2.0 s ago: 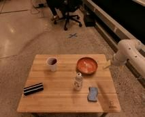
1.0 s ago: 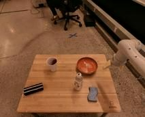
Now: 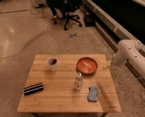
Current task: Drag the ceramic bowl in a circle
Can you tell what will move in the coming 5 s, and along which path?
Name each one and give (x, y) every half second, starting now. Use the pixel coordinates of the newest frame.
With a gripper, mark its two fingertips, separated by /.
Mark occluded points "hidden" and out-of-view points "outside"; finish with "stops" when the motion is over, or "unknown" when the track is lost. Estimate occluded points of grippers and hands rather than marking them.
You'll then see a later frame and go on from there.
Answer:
red ceramic bowl: (87, 66) (87, 66) (87, 66) (87, 66) (88, 67) (94, 70) (98, 75) (93, 79) (84, 77) (76, 73) (79, 67)
small plastic bottle: (78, 82) (78, 82) (78, 82) (78, 82) (78, 82) (78, 82) (78, 82) (78, 82) (71, 84) stops
blue sponge: (93, 94) (93, 94) (93, 94) (93, 94) (93, 94) (93, 94) (93, 94) (92, 97) stops
robot's right gripper: (117, 71)/(102, 69) (112, 70)/(98, 69) (106, 69)/(93, 68) (101, 69)/(90, 68) (98, 72)/(93, 71) (101, 71)/(100, 71) (108, 76)/(107, 76) (103, 78)/(102, 78) (93, 76)/(92, 76) (85, 71)/(84, 71) (84, 66)/(83, 66)

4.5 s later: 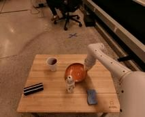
red ceramic bowl: (76, 73) (79, 67) (83, 63) (93, 62) (102, 68) (103, 76) (96, 80) (87, 82) (80, 78) (75, 72) (78, 70)
blue sponge: (92, 97) (92, 97) (92, 97) (92, 97) (92, 97) (92, 97) (91, 99) (91, 101) stops
robot's right gripper: (85, 71)/(84, 71) (84, 66)/(83, 66) (91, 62)/(90, 62) (100, 63)/(99, 63) (111, 68)/(110, 68) (113, 76)/(112, 76) (107, 81)/(106, 81) (97, 79)/(96, 80) (88, 75)/(88, 75) (83, 69)/(83, 70) (84, 65)/(84, 65)

